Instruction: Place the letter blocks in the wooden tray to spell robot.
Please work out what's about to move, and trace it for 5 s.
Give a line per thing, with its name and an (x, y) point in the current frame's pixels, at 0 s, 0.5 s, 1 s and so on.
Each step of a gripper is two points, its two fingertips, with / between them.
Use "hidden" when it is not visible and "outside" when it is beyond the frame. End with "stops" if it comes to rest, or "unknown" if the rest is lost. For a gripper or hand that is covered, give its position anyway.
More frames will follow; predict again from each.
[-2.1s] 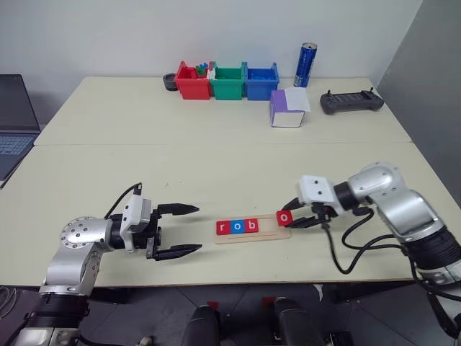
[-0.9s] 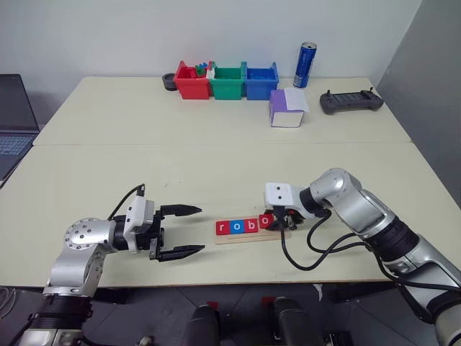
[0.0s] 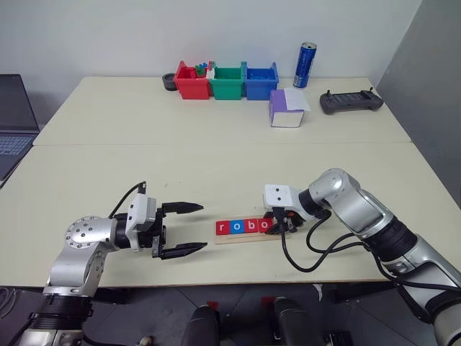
right gripper: (264, 217)/(264, 233) (261, 216)/(263, 231) (259, 216)/(261, 231) (258, 208)/(261, 235) (261, 203)/(265, 228) (264, 212)/(265, 225) (264, 216)/(264, 220) (289, 191)/(289, 194) (336, 189)/(325, 202) (367, 189)/(347, 205) (362, 189)/(338, 200)

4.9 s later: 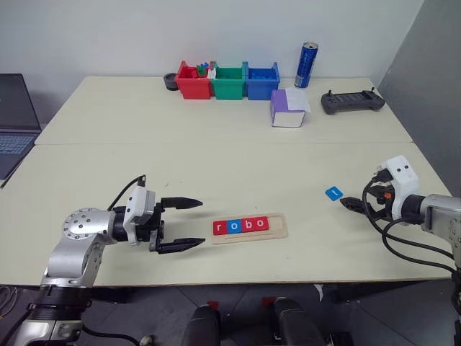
blue letter t block: (333, 193) (333, 193) (333, 193) (334, 193) (334, 192) (331, 203) hidden (329, 212) (326, 210) stops
right gripper: (363, 189)/(339, 200) (358, 190)/(334, 201) (357, 189)/(333, 199) (343, 188)/(324, 197) (336, 188)/(324, 195) (335, 200)/(324, 205) (334, 205)/(321, 207) (341, 193)/(333, 202) (332, 197)/(336, 226) (328, 197)/(334, 225) (325, 203)/(329, 219)

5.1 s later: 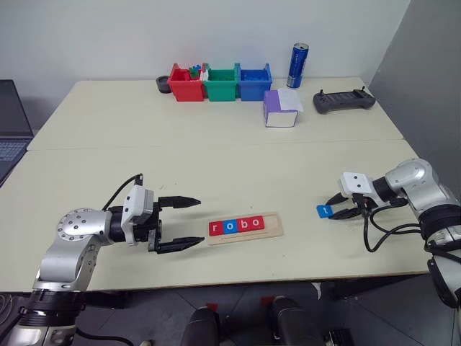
blue letter t block: (325, 211) (303, 201) (282, 216) (273, 220) stops
left gripper: (201, 202)/(205, 238) (200, 205)/(202, 241) (196, 209)/(199, 246) (196, 212)/(198, 249) (195, 212)/(198, 249) (195, 211)/(199, 247) stops
right gripper: (325, 205)/(328, 218) (303, 192)/(308, 209) (283, 207)/(287, 223) (274, 212)/(278, 227) (273, 213)/(277, 229) (273, 215)/(277, 230) (272, 214)/(277, 229) (277, 213)/(280, 228) (274, 213)/(277, 227) stops

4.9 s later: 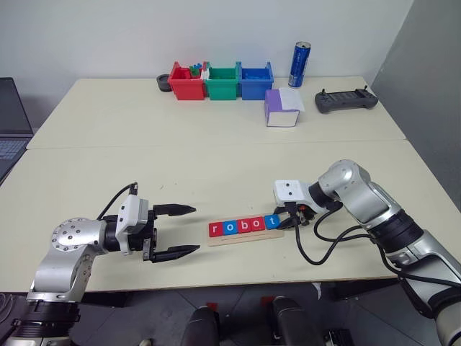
left gripper: (197, 210)/(200, 246) (197, 208)/(201, 244) (197, 206)/(202, 243) (196, 207)/(200, 243) (194, 209)/(198, 246) (192, 211)/(196, 247) (185, 215)/(189, 251) (179, 218)/(182, 254) (174, 221)/(177, 257) (172, 219)/(176, 255) (171, 213)/(176, 248)
right gripper: (273, 213)/(276, 228) (273, 202)/(277, 224) (272, 191)/(278, 220) (274, 195)/(279, 228) (262, 211)/(269, 247) (239, 227)/(246, 267) (228, 235)/(232, 263) (217, 243)/(219, 259) (207, 249)/(205, 254) (210, 241)/(209, 246) (217, 221)/(216, 225)

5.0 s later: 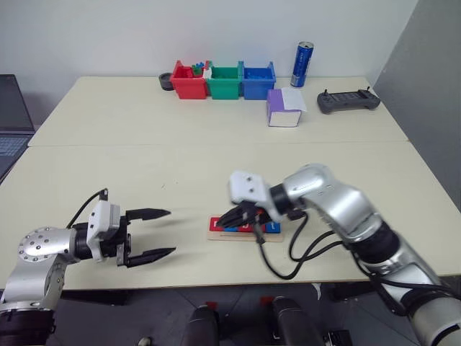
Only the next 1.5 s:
left gripper: (171, 213)/(176, 248) (152, 189)/(161, 226) (145, 183)/(158, 214) (137, 200)/(149, 231)
right gripper: (217, 221)/(216, 225) (344, 189)/(344, 212) (385, 197)/(385, 224) (382, 193)/(382, 222)

